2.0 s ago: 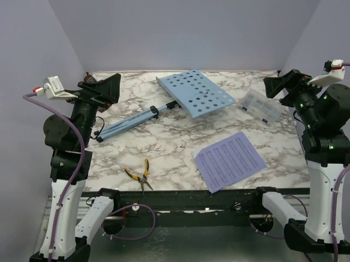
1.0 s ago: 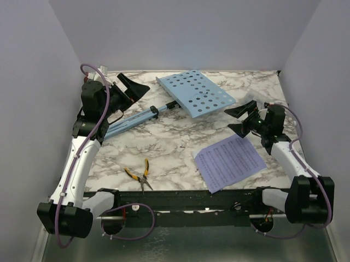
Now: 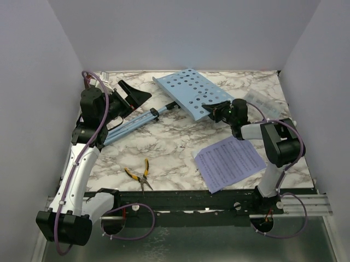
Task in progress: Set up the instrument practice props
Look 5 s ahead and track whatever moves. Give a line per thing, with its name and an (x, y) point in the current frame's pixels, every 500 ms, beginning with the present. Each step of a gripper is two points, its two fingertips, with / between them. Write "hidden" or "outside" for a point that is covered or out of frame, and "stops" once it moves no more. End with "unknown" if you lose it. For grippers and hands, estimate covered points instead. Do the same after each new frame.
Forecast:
light blue music stand: (179, 101) (185, 82) (191, 64) (197, 45) (189, 45) (190, 43) (194, 42) (195, 41) (201, 41) (205, 40) (208, 38)
robot's left gripper: (139, 103)/(150, 94) (140, 104)/(151, 95) (140, 104)/(151, 96) (142, 97)/(155, 92) (159, 90)/(170, 92) (174, 91)/(179, 93) (175, 88)/(182, 90) (166, 81)/(173, 83) (172, 78)/(179, 80) (176, 71)/(188, 74) (178, 71)/(190, 74)
robot's right gripper: (203, 106)/(203, 108) (208, 101)/(208, 102) (216, 87)/(216, 87) (220, 61)/(220, 61) (221, 60)/(221, 60) (223, 58)/(223, 58) (225, 58)/(225, 58) (225, 58)/(225, 58) (225, 59)/(225, 58) (225, 58)/(225, 58) (226, 51)/(226, 51)

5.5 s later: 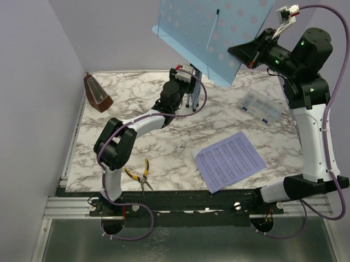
light blue music stand: (211, 36) (214, 35) (214, 35) (203, 40) (198, 43) (204, 48) (202, 52) (202, 53) (201, 48) (202, 44) (205, 43)
robot's left gripper: (181, 71)/(193, 76) (183, 68)/(195, 72) (194, 67)/(195, 68) (183, 81)/(186, 82) (183, 85)/(185, 86) (186, 87)/(188, 88) (187, 87)/(189, 88) (187, 87)/(189, 88) (187, 87)/(189, 88) (187, 87)/(189, 88) (192, 89)/(194, 91)
robot's right gripper: (228, 49)/(228, 49) (230, 48)/(230, 48) (229, 48)/(229, 48) (226, 55)/(226, 54) (221, 61)/(226, 57) (267, 52)/(286, 50) (226, 65)/(242, 62) (201, 78)/(207, 67) (184, 72)/(192, 64) (183, 59)/(186, 56) (191, 48)/(194, 44)

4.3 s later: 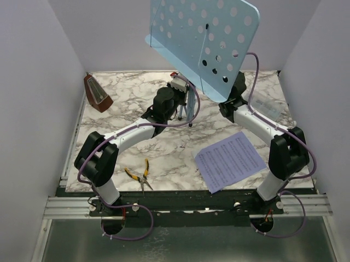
light blue music stand: (201, 45) (203, 44) (206, 42) (204, 41) (198, 42) (209, 43) (209, 42) (191, 41) (185, 42) (185, 43) (184, 45)
robot's left gripper: (186, 87)/(188, 88) (190, 88)/(192, 89) (186, 92)/(188, 94) (177, 98)/(179, 99) (179, 102)/(181, 103) (174, 117)/(181, 117) (179, 104)/(187, 103) (184, 107)/(194, 106) (180, 102)/(189, 100) (186, 96)/(189, 94) (184, 102)/(186, 102)
robot's right gripper: (183, 62)/(186, 59) (184, 54)/(188, 50) (190, 49)/(192, 46) (184, 61)/(184, 57) (182, 59)/(181, 55) (192, 65)/(192, 61) (190, 59)/(190, 55) (174, 46)/(178, 43) (177, 44)/(182, 43) (180, 43)/(185, 42) (179, 42)/(184, 41)

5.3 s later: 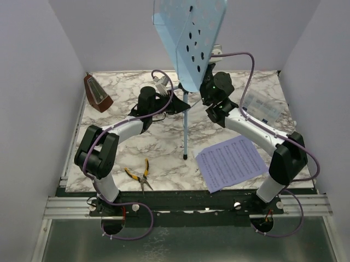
robot's right gripper: (183, 53)/(198, 50) (200, 92)/(214, 85) (192, 100)/(199, 89) (187, 96)/(192, 86) (187, 91)/(189, 86) (192, 88)/(192, 88) (193, 89)/(193, 89) (195, 92)/(194, 92) (206, 102)/(208, 108) (197, 100)/(205, 91) (194, 97)/(199, 86)

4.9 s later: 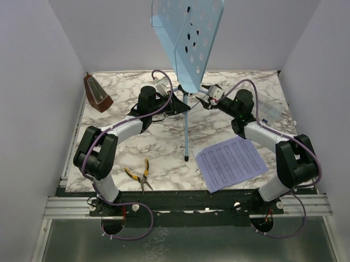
robot's left gripper: (187, 108)/(189, 107) (187, 108)/(189, 107) (187, 108)/(189, 107) (187, 107)/(188, 107) (185, 105)/(186, 105) (184, 105)/(186, 105) (185, 106)/(187, 106) (186, 107)/(187, 106) (186, 107)/(187, 106) (185, 107)/(187, 106) (155, 106)/(162, 98)
robot's right gripper: (195, 97)/(201, 86) (191, 97)/(196, 87) (190, 96)/(194, 87) (189, 90)/(189, 89) (187, 87)/(187, 87) (187, 89)/(187, 89) (191, 91)/(190, 96) (194, 95)/(200, 98) (192, 93)/(196, 97) (190, 91)/(193, 95) (176, 110)/(186, 110)

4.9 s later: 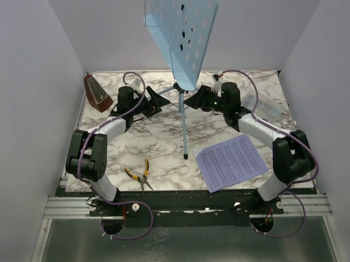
light blue music stand: (182, 46) (180, 47) (177, 46) (165, 47) (164, 44) (174, 42) (181, 42) (188, 45) (191, 46) stops
purple sheet music: (231, 163) (231, 163) (231, 163) (241, 163) (244, 163) (244, 163) (244, 163) (244, 163) (244, 163) (244, 163) (234, 160)
robot's left gripper: (162, 109)/(170, 102) (149, 105)/(157, 97) (144, 105)/(153, 97) (140, 100)/(148, 94) (155, 107)/(161, 102) (164, 108)/(169, 103) (171, 112)/(175, 107) (176, 115)/(180, 110) (178, 117)/(183, 112) (160, 108)/(168, 102) (170, 138)/(178, 135)
robot's right gripper: (184, 103)/(191, 104) (177, 123)/(186, 122) (176, 124)/(178, 123) (177, 129)/(178, 128) (183, 122)/(184, 120) (190, 121)/(196, 114) (193, 115)/(205, 111) (201, 113)/(213, 113) (217, 121)/(232, 124) (217, 142)/(231, 147) (204, 148)/(215, 153)

